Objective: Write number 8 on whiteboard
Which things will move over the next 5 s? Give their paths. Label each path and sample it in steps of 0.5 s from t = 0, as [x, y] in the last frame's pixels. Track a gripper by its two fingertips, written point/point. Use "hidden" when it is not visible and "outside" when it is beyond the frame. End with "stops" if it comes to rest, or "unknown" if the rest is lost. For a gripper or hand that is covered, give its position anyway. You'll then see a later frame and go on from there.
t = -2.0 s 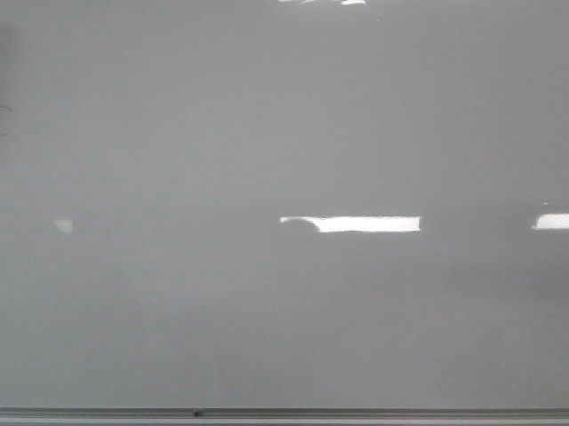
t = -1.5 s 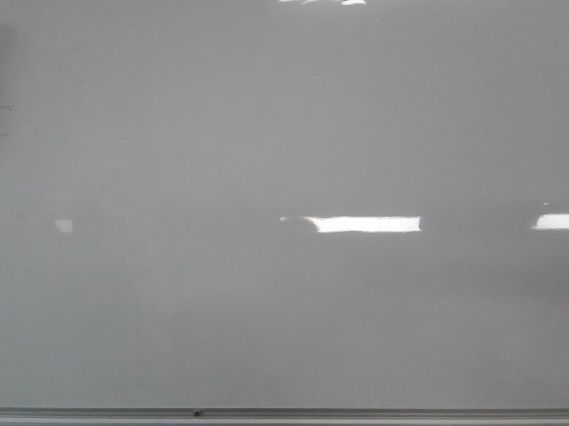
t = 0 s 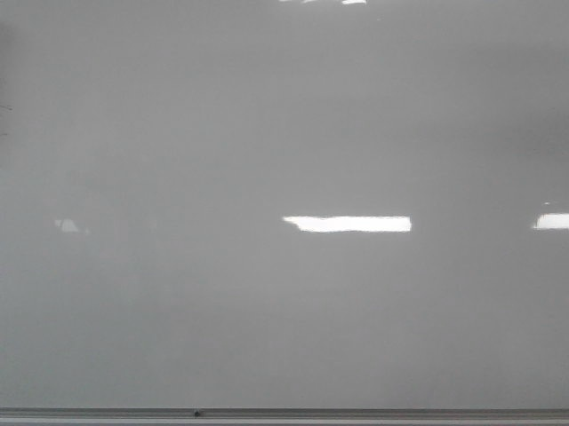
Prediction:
marker pen with red magnet taped on: hidden hidden hidden hidden hidden hidden hidden hidden [208, 74] [296, 101] [291, 107]
left gripper: outside outside outside outside outside outside outside outside [151, 158]/[164, 140] [212, 205]/[227, 185] [206, 208]/[222, 190]
right gripper: outside outside outside outside outside outside outside outside outside [437, 158]/[404, 107] [388, 144]/[362, 99]

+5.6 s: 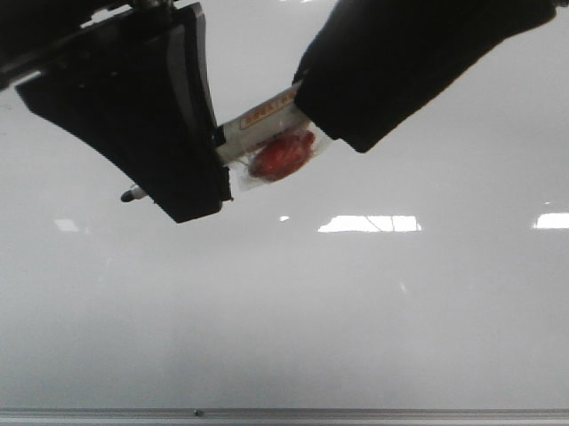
marker pen with red magnet taped on: [284, 114] [336, 87] [490, 17] [463, 8] [421, 33] [412, 45] [403, 57] [396, 44] [388, 38] [380, 32] [377, 29]
left gripper: [198, 213]/[216, 195] [156, 154]/[180, 99] outside outside outside outside outside outside outside outside [317, 129]/[330, 101]
right gripper: [327, 127]/[309, 89] [387, 94]/[368, 60] [541, 25]/[532, 10] [503, 10]/[498, 4] [444, 35]/[437, 22] [435, 46]/[427, 32] [425, 56]/[418, 43] [422, 43]/[413, 30] [446, 34]/[431, 18] [470, 25]/[448, 7] [487, 20]/[460, 0]

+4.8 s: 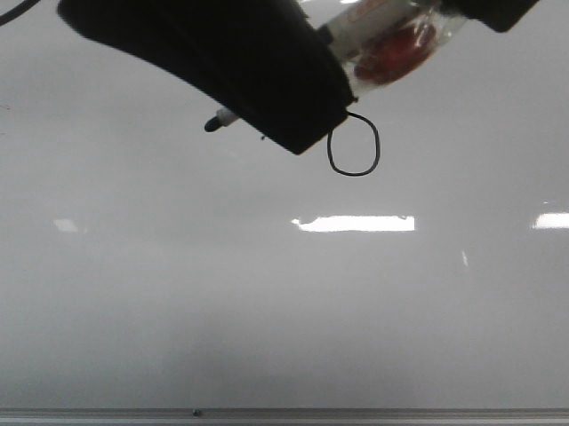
left gripper: [320, 133]/[333, 105] [313, 123]/[327, 96] outside outside outside outside outside outside outside outside outside

